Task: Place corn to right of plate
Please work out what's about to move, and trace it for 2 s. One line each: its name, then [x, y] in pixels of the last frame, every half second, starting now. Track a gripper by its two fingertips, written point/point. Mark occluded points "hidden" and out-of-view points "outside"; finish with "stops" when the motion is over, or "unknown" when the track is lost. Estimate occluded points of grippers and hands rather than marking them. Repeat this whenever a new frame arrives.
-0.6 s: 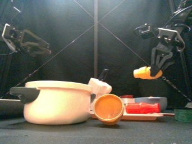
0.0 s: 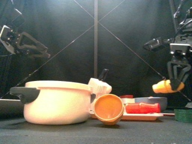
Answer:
yellow toy corn: [168, 87] [182, 100] [184, 105] [185, 107] [186, 108]
robot's left gripper: [48, 54]/[46, 49] [54, 48]/[50, 42] [56, 55]/[52, 49] stops
robot's right gripper: [164, 80]/[168, 82] [183, 97]/[188, 96] [185, 101]/[190, 100] [185, 106]/[191, 103] [177, 98]/[185, 96]

